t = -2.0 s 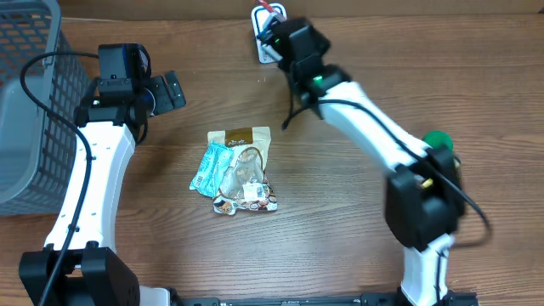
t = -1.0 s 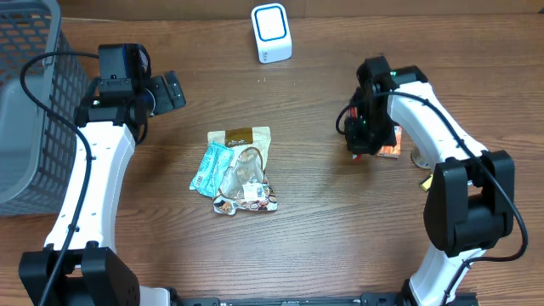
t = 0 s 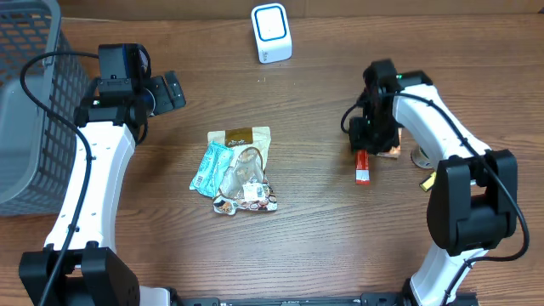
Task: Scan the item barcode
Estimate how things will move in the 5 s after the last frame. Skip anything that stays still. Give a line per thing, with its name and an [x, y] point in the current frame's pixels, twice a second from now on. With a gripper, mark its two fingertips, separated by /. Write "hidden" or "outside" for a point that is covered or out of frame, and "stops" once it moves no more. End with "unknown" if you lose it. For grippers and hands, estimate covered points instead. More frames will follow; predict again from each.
teal packet: [212, 169] [212, 169] [212, 169] [212, 167] [213, 162] [260, 134] [289, 162] [264, 164] [277, 156] [267, 160] [261, 162]
beige and brown snack pouch: [242, 170] [242, 170] [242, 170] [244, 170] [247, 170] [248, 170] [248, 170] [231, 173] [230, 173] [223, 173] [218, 173]
robot's right gripper: [351, 149]/[365, 150] [293, 138]/[306, 138] [223, 158]/[248, 155] [212, 161]/[238, 163] [224, 165]/[225, 165] [279, 136]/[279, 136] [299, 154]/[299, 154] [275, 161]/[275, 161] [287, 154]/[287, 154] [267, 162]/[267, 162] [278, 162]/[278, 162]

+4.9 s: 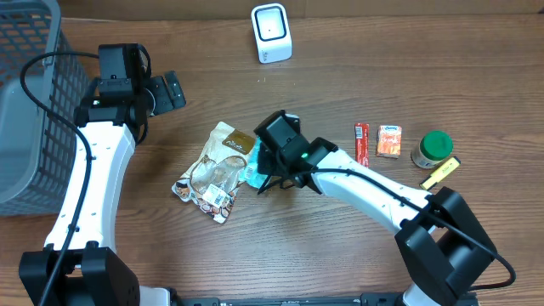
teal packet: [259, 162] [267, 160] [258, 149] [283, 149] [290, 150] stops
robot's left gripper: [135, 103]/[175, 88] [135, 103]/[175, 88] [135, 103]/[175, 88] [135, 103]/[175, 88] [135, 103]/[175, 88] [135, 103]/[175, 88] [135, 103]/[175, 88] [135, 103]/[175, 88] [133, 92]/[174, 77] [231, 124]/[231, 124] [278, 158]/[278, 158]
robot's right gripper: [270, 160]/[270, 160] [278, 155]/[278, 155] [270, 144]/[270, 144] [298, 147]/[303, 148] [286, 140]/[304, 145] [283, 139]/[299, 142] [284, 144]/[295, 147] [276, 137]/[288, 140] [287, 136]/[299, 140] [299, 132]/[305, 134] [301, 132]/[302, 132]

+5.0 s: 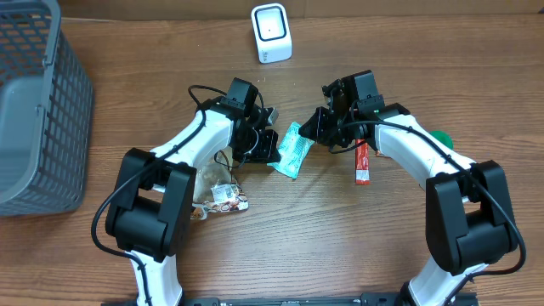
robot's left gripper: [278, 158]/[278, 158] [278, 156]/[278, 156] [278, 157]/[278, 157] [278, 157]/[278, 157] [278, 156]/[278, 156] [271, 144]/[271, 144] [269, 139]/[272, 139] [272, 154]/[277, 154] [274, 154]/[284, 154] stops
robot's right gripper: [301, 132]/[302, 132] [302, 136]/[302, 136] [304, 141]/[304, 141] [298, 147]/[298, 147] [299, 176]/[299, 176] [300, 161]/[302, 161] [306, 131]/[324, 135] [305, 123]/[325, 128] [308, 127]/[328, 131] [303, 131]/[326, 135] [293, 136]/[310, 140]

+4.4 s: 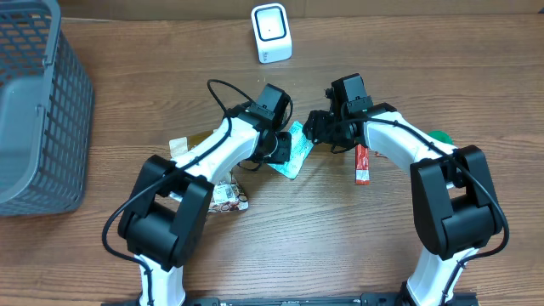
teal packet: [290, 150] [290, 149] [290, 148] [291, 147] [291, 146] [294, 127] [298, 51] hidden hidden [275, 8] [279, 8]
robot's left gripper: [276, 156]/[283, 156] [277, 155]/[283, 155] [278, 155]/[282, 155] [273, 150]/[278, 150] [233, 116]/[238, 115] [173, 108]/[181, 106] [132, 117]/[168, 100] stops
robot's right gripper: [305, 131]/[326, 135] [293, 135]/[312, 139] [299, 139]/[305, 140] [303, 138]/[306, 138] [303, 135]/[304, 135] [304, 115]/[305, 114] [320, 22]/[322, 21] outside outside [273, 8]/[274, 7] [278, 7]/[279, 6]

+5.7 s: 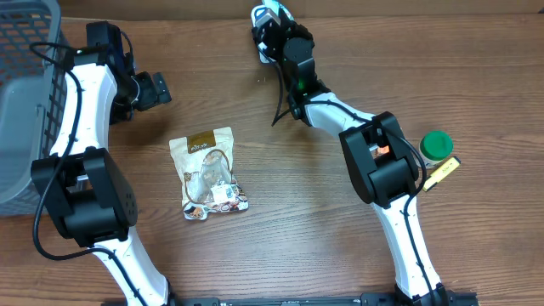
red stick packet: hidden [362, 154] [362, 154] [362, 154] [362, 154] [362, 154] [362, 154] [366, 150] [371, 153] [374, 152] [383, 150]
teal packet: [275, 10] [268, 14] [265, 15] [264, 15] [324, 117] [332, 140] [347, 177] [380, 174] [348, 170] [362, 157] [380, 163]
robot's right gripper: [280, 15]/[281, 14] [273, 21]/[274, 20] [268, 25]/[270, 24] [274, 11]/[275, 10] [314, 68]/[315, 67] [333, 142]/[336, 141] [348, 164]/[350, 163] [380, 161]/[381, 160] [344, 152]/[345, 151] [369, 139]/[371, 138] [374, 147]/[376, 146]

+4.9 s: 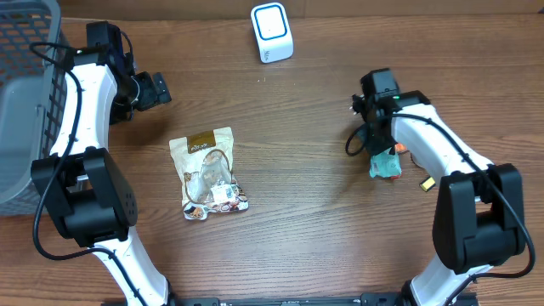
teal packet: [384, 158] [366, 180] stops
robot's right gripper: [381, 141]/[382, 140] [348, 170]/[376, 149] [350, 169]/[377, 158] [347, 163]/[372, 159] [348, 165]/[370, 162] [349, 171]/[373, 166] [341, 169]/[376, 161] [283, 136]/[313, 131] [223, 165]/[250, 150] [211, 177]/[241, 160] [214, 174]/[244, 157]

